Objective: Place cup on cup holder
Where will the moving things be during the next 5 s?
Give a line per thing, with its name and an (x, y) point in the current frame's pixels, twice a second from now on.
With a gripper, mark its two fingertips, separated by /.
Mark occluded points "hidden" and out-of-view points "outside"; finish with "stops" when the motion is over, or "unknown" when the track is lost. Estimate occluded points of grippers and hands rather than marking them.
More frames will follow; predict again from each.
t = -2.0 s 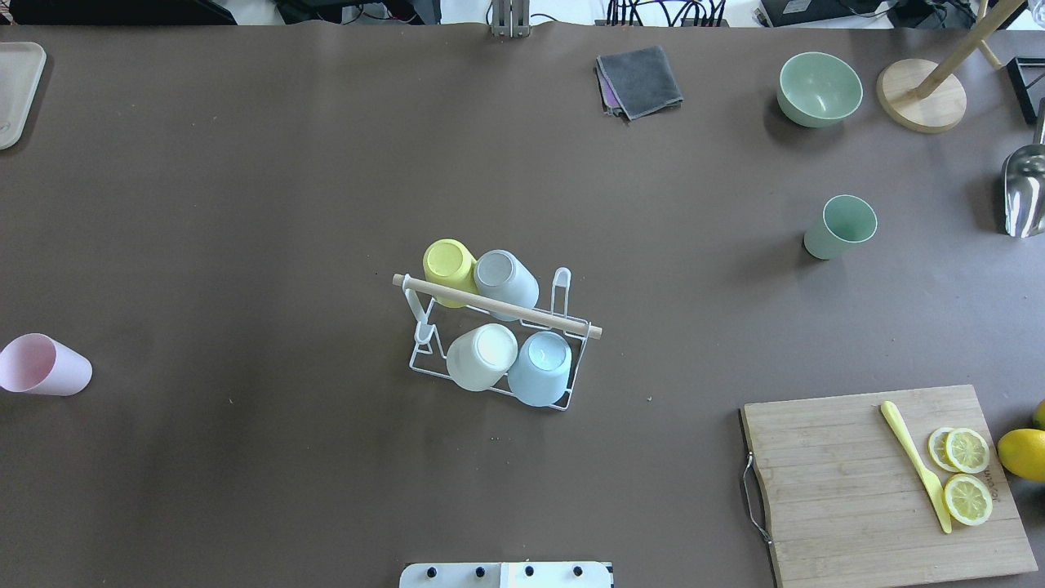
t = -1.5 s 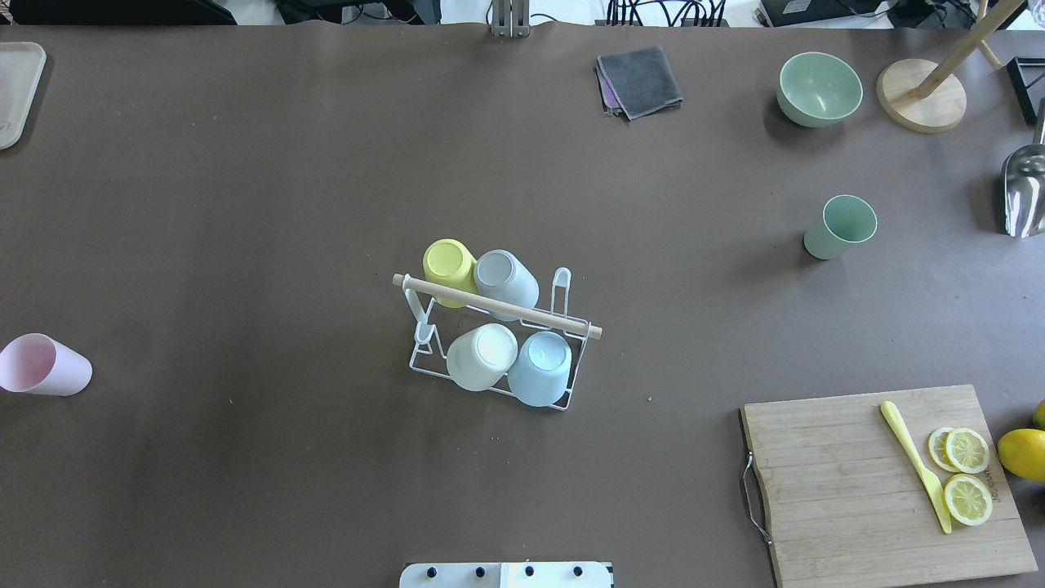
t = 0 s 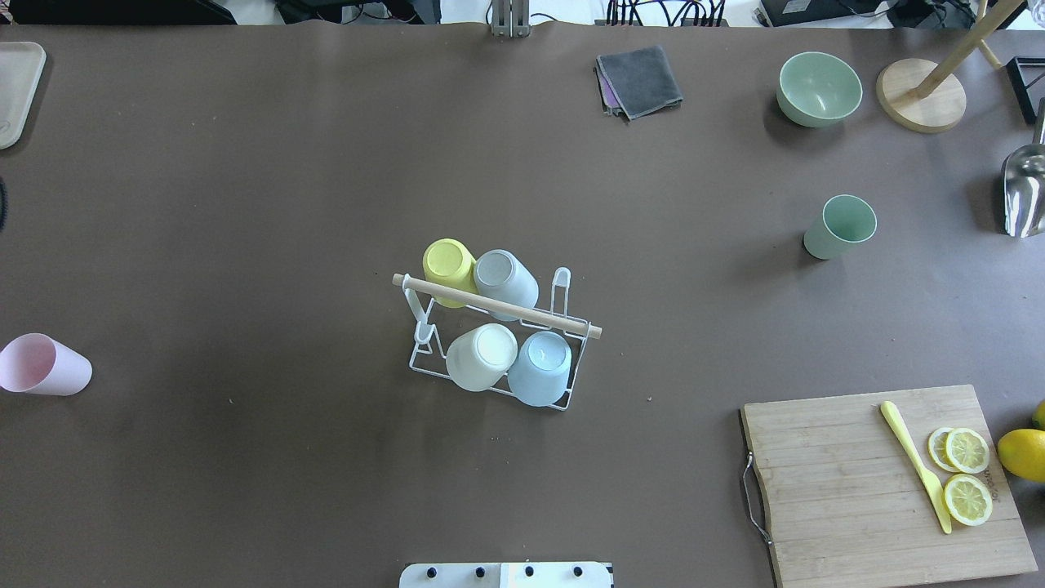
robot's left gripper: outside outside outside/(14, 298) outside/(48, 310) (38, 302)/(89, 331) (36, 314)/(82, 347) (36, 333)/(78, 370) (22, 336)/(60, 378) (17, 339)/(52, 383) (9, 344)/(41, 385) outside
robot's right gripper: outside (1039, 203)/outside (956, 205)/(1011, 191) (879, 212)/(933, 195) (802, 172)/(853, 162) (774, 162)/(822, 148) (759, 163)/(796, 137) (762, 196)/(797, 165) (791, 217)/(821, 182) (790, 238)/(817, 202) (804, 245)/(826, 205)

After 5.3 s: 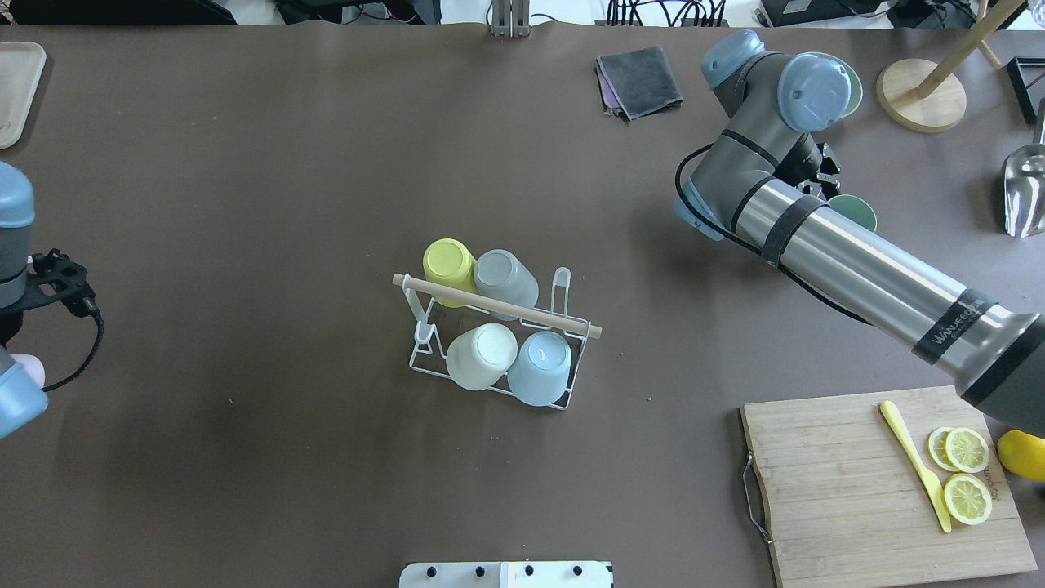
pink cup: (11, 376) (64, 364) (127, 346) (190, 328) (251, 322) (307, 351) (361, 348) (390, 337) (400, 329) (409, 320) (419, 323)
mint green cup: (841, 227) (841, 227) (861, 202) (882, 174) (891, 145) (856, 122) (820, 127) (773, 139) (723, 146) (673, 152) (634, 167)
robot's left gripper: outside (46, 342)/(65, 380) (144, 301)/(159, 343) (196, 258)/(218, 305) (256, 317)/(286, 359) (295, 329)/(331, 372) (352, 332)/(389, 375) (377, 308)/(415, 347) (395, 299)/(433, 337) (398, 302)/(436, 339) (401, 308)/(438, 344)
robot's right gripper: (816, 249)/(836, 208) (821, 262)/(840, 221) (831, 263)/(845, 230) (864, 230)/(877, 202) (864, 185)/(877, 155) (839, 149)/(855, 117) (791, 156)/(814, 126) (734, 147)/(761, 118) (681, 149)/(706, 118) (608, 167)/(636, 135) (576, 193)/(597, 153)

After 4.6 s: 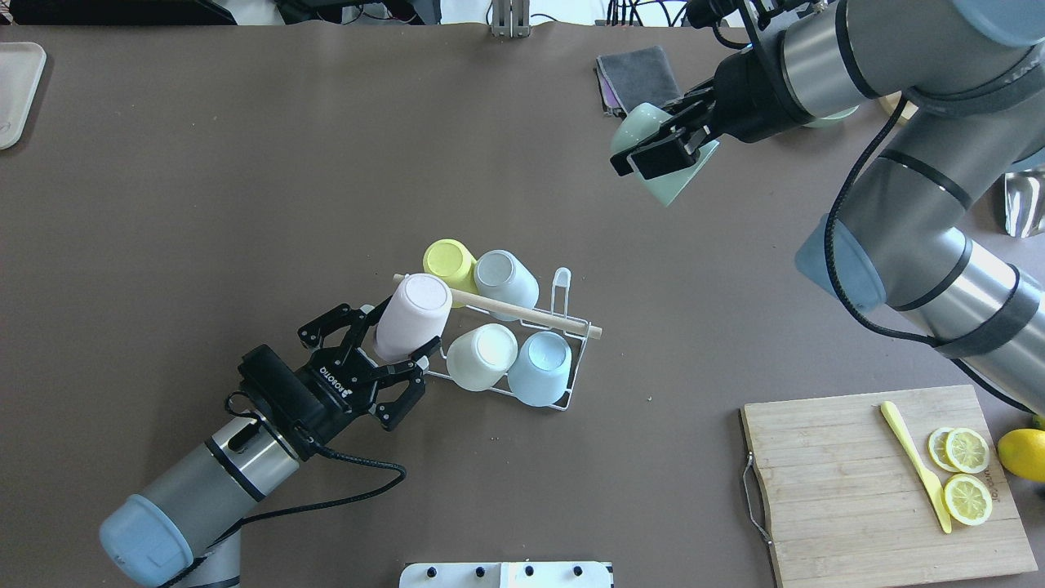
pink cup: (411, 319) (421, 325) (428, 332) (421, 350) stops
mint green cup: (663, 154) (626, 171) (588, 189) (551, 216) (544, 227) (543, 233) (547, 239) (552, 245) (555, 262) (558, 289) (559, 289)
robot's left gripper: (399, 304)/(436, 340) (401, 309)/(438, 345) (387, 307)/(436, 355) (372, 296)/(422, 344) (294, 287)/(334, 335) (125, 251)/(174, 280) outside outside outside outside outside
robot's right gripper: (596, 172)/(623, 139) (576, 193)/(596, 152) (553, 198)/(573, 156) (513, 228)/(537, 187) (513, 234)/(537, 195) (505, 241)/(529, 203) (509, 247)/(533, 210) (516, 254)/(539, 217) (521, 264)/(547, 220) (526, 255)/(557, 203) (558, 162)/(592, 114)

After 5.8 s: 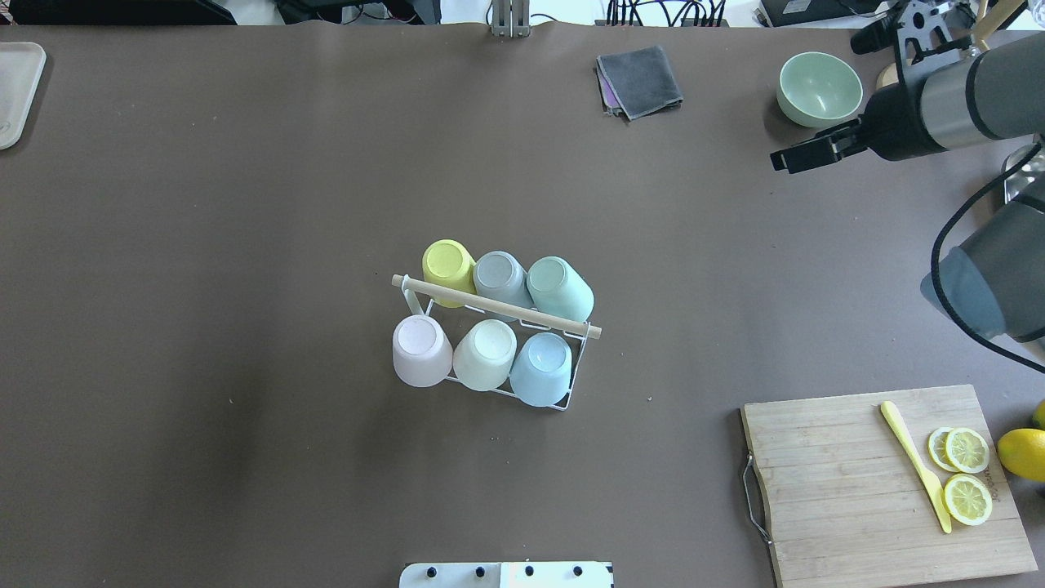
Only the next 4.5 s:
robot's right gripper: (782, 161)/(835, 138) (920, 181)/(987, 182) (1035, 236)/outside outside outside stops

